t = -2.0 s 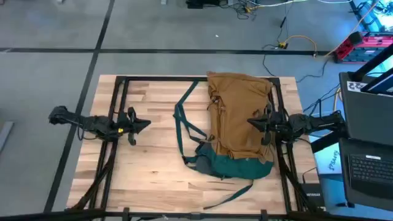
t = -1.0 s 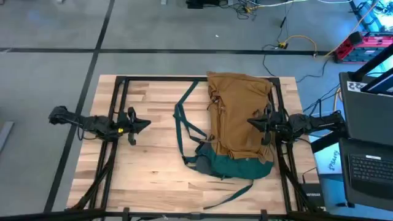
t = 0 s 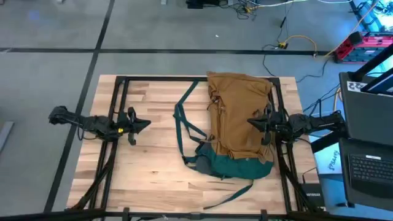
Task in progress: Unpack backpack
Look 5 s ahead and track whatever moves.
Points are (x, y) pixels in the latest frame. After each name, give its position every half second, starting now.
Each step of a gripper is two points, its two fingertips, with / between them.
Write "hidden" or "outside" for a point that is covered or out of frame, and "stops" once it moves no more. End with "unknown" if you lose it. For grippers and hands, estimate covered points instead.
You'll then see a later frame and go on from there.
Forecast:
right gripper: (247, 120)/(247, 121) (247, 120)/(247, 121) (247, 120)/(247, 121) (247, 120)/(247, 121) (247, 120)/(247, 121) (247, 120)/(247, 121) (247, 120)/(247, 121) (247, 120)/(247, 121) (248, 117)/(248, 118) (252, 112)/(252, 114) (234, 115)/(234, 116)

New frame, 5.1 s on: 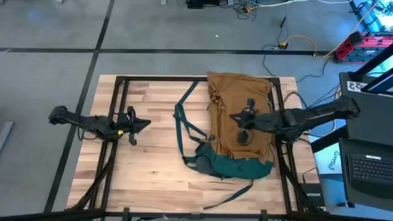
brown and teal backpack: (235, 128) (235, 128) (235, 128) (235, 128) (235, 128) (230, 129) (225, 130) stops
right gripper: (230, 115)/(230, 117) (222, 117)/(222, 118) (236, 113)/(231, 122) (236, 117)/(230, 126) (227, 123)/(225, 132) (218, 126)/(217, 133) (210, 122)/(209, 131) (211, 112)/(207, 123) (218, 102)/(212, 112) (221, 99)/(216, 110) (219, 100)/(215, 110)

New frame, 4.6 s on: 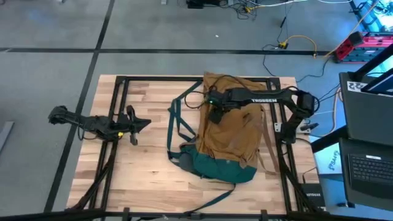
brown and teal backpack: (225, 130) (224, 130) (224, 130) (223, 130) (223, 130) (220, 131) (214, 132) (208, 133) stops
left gripper: (151, 120)/(151, 122) (151, 121)/(151, 122) (152, 121)/(152, 123) (152, 122)/(152, 123) (152, 122)/(152, 123) (152, 122)/(152, 123) (153, 123)/(153, 124) (155, 125)/(155, 126) (158, 121)/(160, 128) (161, 118)/(164, 131) (166, 112)/(168, 125)
right gripper: (222, 99)/(217, 109) (219, 100)/(214, 110) (216, 102)/(212, 110) (212, 104)/(209, 110) (209, 107)/(208, 110) (206, 107)/(204, 110) (199, 109)/(198, 112) (193, 111)/(192, 114) stops

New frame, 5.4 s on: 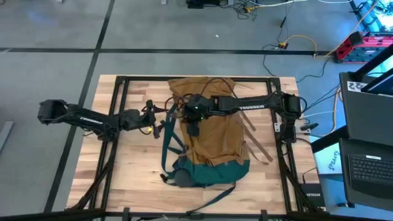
left gripper: (170, 110)/(172, 124) (178, 109)/(180, 121) (181, 109)/(182, 120) (179, 114)/(179, 116) (177, 117)/(177, 118) stops
right gripper: (192, 111)/(192, 114) (192, 112)/(192, 115) (193, 113)/(192, 115) (196, 117)/(196, 120) (196, 118)/(196, 121) (195, 118)/(195, 121) (195, 117)/(195, 122) (196, 115)/(197, 125) (197, 121)/(199, 132) (198, 134)/(200, 145) (200, 148)/(202, 157)

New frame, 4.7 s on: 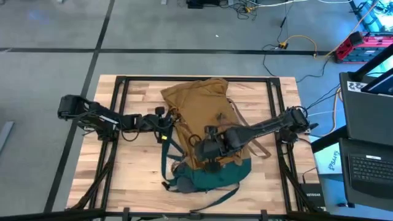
left gripper: (177, 118)/(177, 120) (177, 118)/(177, 120) (177, 118)/(177, 120) (174, 125)/(173, 135) (185, 134)/(182, 147) (199, 137)/(193, 150) (206, 138)/(199, 151) (210, 138)/(202, 149) (209, 136)/(201, 145) (210, 134)/(202, 143) (207, 136)/(200, 144)
right gripper: (198, 140)/(201, 151) (202, 153)/(202, 161) (205, 165)/(204, 171) (209, 169)/(207, 174) (208, 166)/(204, 171) (207, 163)/(203, 170) (207, 164)/(203, 170) (207, 164)/(203, 170) (207, 165)/(203, 171) (205, 167)/(202, 173) (205, 169)/(202, 174)

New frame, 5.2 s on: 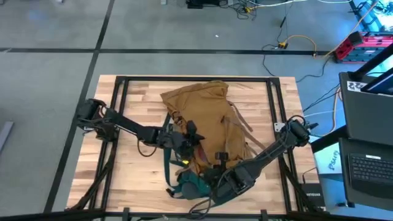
brown and teal backpack: (208, 138) (208, 138) (206, 138) (200, 138) stops
left gripper: (205, 138)/(198, 146) (201, 152)/(195, 161) (202, 155)/(197, 165) (202, 156)/(196, 166) (202, 156)/(199, 163) (203, 158)/(201, 161) stops
right gripper: (206, 169)/(203, 174) (203, 167)/(201, 171) (199, 165)/(197, 168) (192, 164)/(191, 166) (191, 163)/(190, 165) (191, 163)/(190, 165) (191, 163)/(190, 165) (192, 161)/(189, 167) (200, 166)/(195, 173) (200, 157)/(196, 166) (199, 156)/(195, 164)

